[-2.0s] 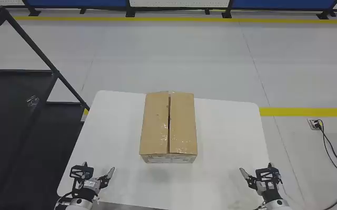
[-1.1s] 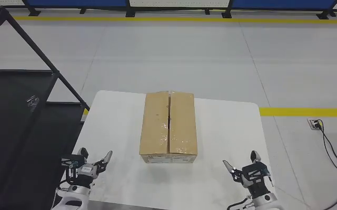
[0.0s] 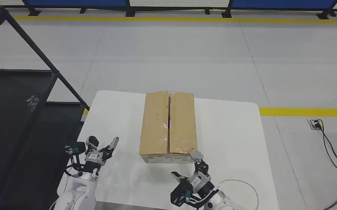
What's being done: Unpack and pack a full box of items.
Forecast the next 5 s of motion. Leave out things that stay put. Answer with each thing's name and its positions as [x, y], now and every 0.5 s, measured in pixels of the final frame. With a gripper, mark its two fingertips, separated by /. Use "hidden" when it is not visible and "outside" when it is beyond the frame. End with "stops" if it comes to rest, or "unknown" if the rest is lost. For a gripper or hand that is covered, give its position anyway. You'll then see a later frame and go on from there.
brown cardboard box: [168, 128] [168, 128] [169, 127] [168, 131] [167, 134] [168, 135] [171, 136] [177, 135] stops
robot's left gripper: [91, 138]/[118, 138] [92, 139]/[119, 138] [92, 139]/[119, 138] [92, 139]/[119, 138] [101, 144]/[129, 149] [115, 146]/[141, 155] [124, 147]/[149, 160] [142, 146]/[166, 164] [138, 143]/[161, 159] [102, 136]/[129, 140] [102, 137]/[129, 141]
robot's right gripper: [171, 175]/[193, 148] [169, 158]/[190, 138] [174, 148]/[183, 139] [179, 146]/[179, 146] [182, 152]/[183, 152] [178, 164]/[195, 146] [177, 180]/[204, 148] [189, 177]/[219, 148] [198, 170]/[231, 148] [190, 172]/[226, 158] [176, 184]/[209, 165]

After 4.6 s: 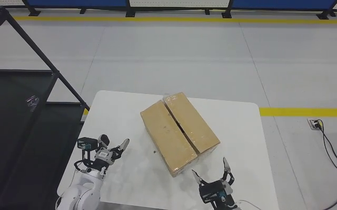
brown cardboard box: [179, 134] [179, 134] [179, 134] [181, 131] [183, 128] [185, 126] stops
robot's left gripper: [103, 136]/[129, 140] [101, 137]/[127, 141] [101, 137]/[128, 140] [96, 139]/[123, 141] [95, 139]/[121, 140] [94, 139]/[121, 141] [91, 141]/[118, 142] [97, 129]/[121, 129] [108, 116]/[132, 118] [111, 114]/[137, 118] [112, 116]/[137, 119]
robot's right gripper: [190, 172]/[226, 157] [170, 189]/[202, 170] [162, 180]/[195, 170] [168, 167]/[200, 160] [182, 161]/[215, 156] [196, 159]/[229, 154] [199, 158]/[233, 153] [199, 152]/[233, 148] [209, 144]/[235, 143] [214, 125]/[224, 130] [214, 129]/[218, 130]

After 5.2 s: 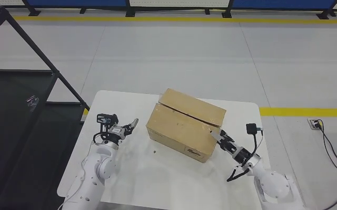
brown cardboard box: [186, 125] [186, 127] [186, 130] [187, 130] [188, 131] [187, 132] [182, 132] stops
robot's left gripper: [112, 116]/[138, 120] [112, 116]/[137, 119] [116, 116]/[141, 119] [126, 112]/[150, 118] [131, 115]/[154, 122] [132, 118]/[155, 125] [128, 121]/[151, 128] [119, 124]/[143, 130] [116, 118]/[140, 124] [118, 114]/[142, 122] [126, 106]/[150, 117]
robot's right gripper: [211, 132]/[216, 133] [205, 135]/[205, 135] [205, 140]/[205, 139] [237, 132]/[240, 137] [243, 127]/[246, 138] [228, 115]/[230, 128] [217, 111]/[220, 123] [221, 110]/[224, 121] [253, 122]/[256, 128] [251, 120]/[254, 126] [259, 123]/[261, 130]

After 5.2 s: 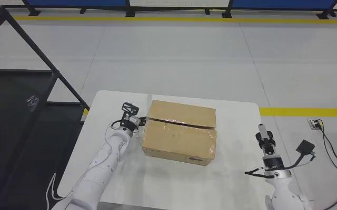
robot's left gripper: [128, 104]/[152, 114] [119, 100]/[145, 108] [106, 107]/[133, 111] [94, 117]/[122, 117] [85, 121]/[114, 118] [89, 121]/[116, 118] [106, 119]/[130, 128] [116, 116]/[138, 128] [108, 110]/[134, 116] [95, 113]/[122, 112] [86, 118]/[113, 112]
robot's right gripper: [261, 125]/[263, 132] [257, 124]/[259, 131] [248, 119]/[251, 126] [240, 116]/[244, 123] [239, 116]/[244, 123] [237, 116]/[242, 122] [237, 116]/[242, 123] [240, 118]/[245, 125] [244, 119]/[248, 126] [238, 116]/[243, 123] [239, 117]/[244, 124]

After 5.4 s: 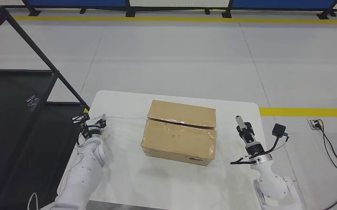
robot's left gripper: [79, 124]/[105, 114] [76, 132]/[100, 119] [71, 137]/[94, 121] [68, 140]/[91, 123] [92, 123]/[118, 121] [125, 120]/[143, 138] [122, 114]/[145, 124] [105, 113]/[132, 115] [87, 118]/[114, 114] [77, 126]/[104, 117] [77, 128]/[102, 117]
robot's right gripper: [237, 117]/[242, 124] [237, 118]/[242, 125] [236, 118]/[241, 125] [237, 119]/[242, 126] [236, 119]/[241, 126] [240, 121]/[244, 128] [243, 121]/[247, 128] [241, 120]/[244, 127] [237, 118]/[241, 125] [234, 117]/[239, 124] [216, 112]/[223, 119]

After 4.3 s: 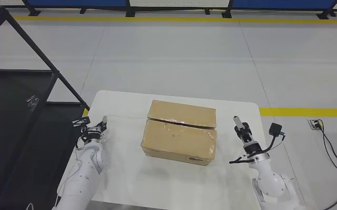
robot's left gripper: [80, 124]/[106, 116] [76, 128]/[102, 118] [76, 128]/[101, 117] [77, 128]/[103, 117] [78, 128]/[103, 118] [80, 126]/[105, 117] [98, 114]/[125, 117] [113, 113]/[138, 125] [112, 114]/[137, 126] [114, 115]/[139, 127] [121, 121]/[145, 135]
robot's right gripper: [235, 117]/[240, 124] [234, 113]/[238, 122] [207, 114]/[216, 119] [153, 120]/[169, 121] [133, 110]/[151, 116] [129, 111]/[147, 115] [162, 116]/[175, 108] [216, 125]/[224, 124] [217, 128]/[217, 129] [219, 133]/[217, 132] [220, 142]/[211, 136]

